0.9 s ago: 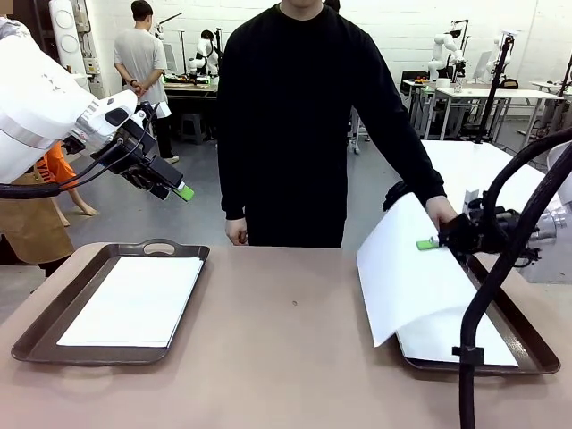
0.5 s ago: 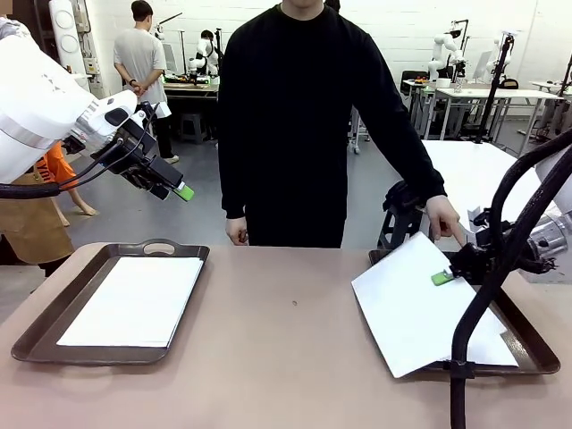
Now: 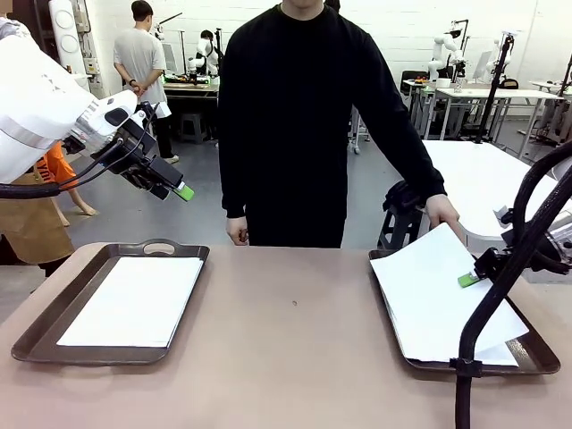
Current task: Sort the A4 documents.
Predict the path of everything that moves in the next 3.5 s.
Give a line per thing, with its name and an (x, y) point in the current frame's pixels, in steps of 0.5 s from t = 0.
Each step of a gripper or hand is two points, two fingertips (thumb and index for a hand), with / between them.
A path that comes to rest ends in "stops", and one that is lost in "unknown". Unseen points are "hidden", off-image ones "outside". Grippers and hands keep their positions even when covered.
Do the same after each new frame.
white A4 sheet: (442, 298) (446, 301) (448, 303) (447, 306) (447, 308) (447, 310) stops
hand on the right: (435, 235)/(464, 245) (437, 236)/(466, 246) (438, 236)/(467, 246) (438, 236)/(467, 247) (438, 236)/(467, 247) (412, 236)/(434, 246) (379, 237)/(393, 244) (346, 237)/(351, 242)
robot's right gripper: (459, 285)/(459, 285) (466, 291)/(466, 291) (468, 292)/(467, 292) (466, 298)/(462, 295) (481, 300)/(467, 294) (493, 289)/(470, 284) stops

